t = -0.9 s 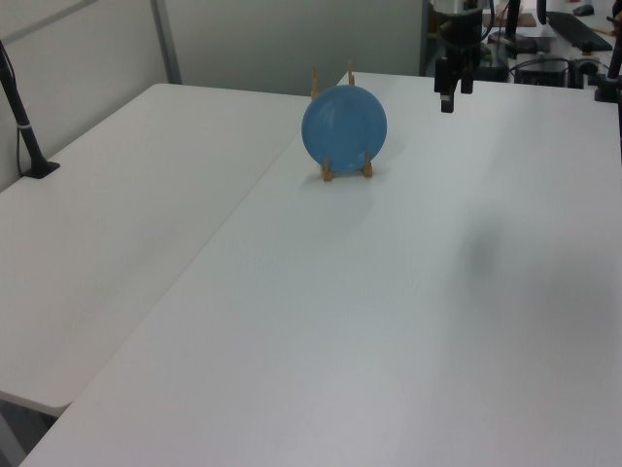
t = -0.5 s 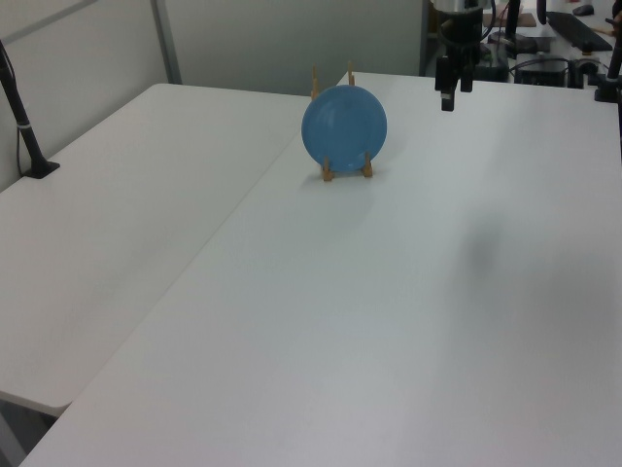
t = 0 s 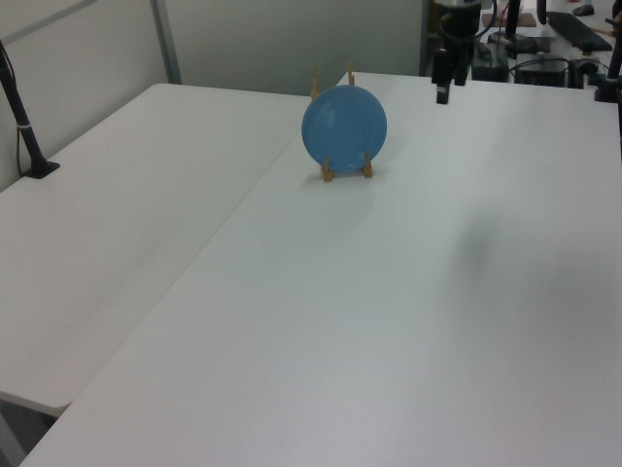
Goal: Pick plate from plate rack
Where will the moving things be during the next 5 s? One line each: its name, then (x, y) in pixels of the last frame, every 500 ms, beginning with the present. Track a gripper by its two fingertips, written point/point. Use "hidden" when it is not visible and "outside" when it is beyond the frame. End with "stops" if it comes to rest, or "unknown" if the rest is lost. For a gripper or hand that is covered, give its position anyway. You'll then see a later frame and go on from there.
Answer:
blue plate: (344, 128) (344, 128) (344, 128) (344, 128) (344, 128) (344, 128) (332, 119) (317, 74) (299, 121) (403, 207) (461, 232)
gripper: (461, 87)/(445, 104) (421, 65)/(408, 86) (383, 64)/(372, 87) (367, 67)/(359, 89) (356, 79)/(347, 100) (351, 86)/(348, 92) (349, 82)/(348, 85) (342, 41)/(341, 43) (332, 92)/(329, 93) (409, 182)/(408, 183) (456, 198)/(456, 199)

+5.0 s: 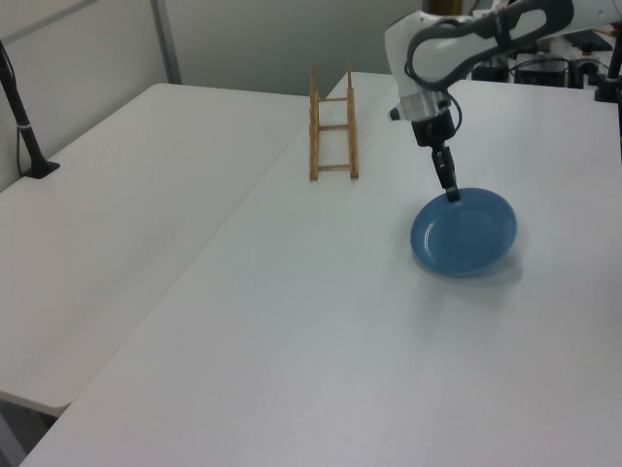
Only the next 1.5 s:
gripper: (456, 199)/(456, 200) (456, 197)/(456, 206) (450, 176)/(447, 193) (451, 104)/(440, 124)

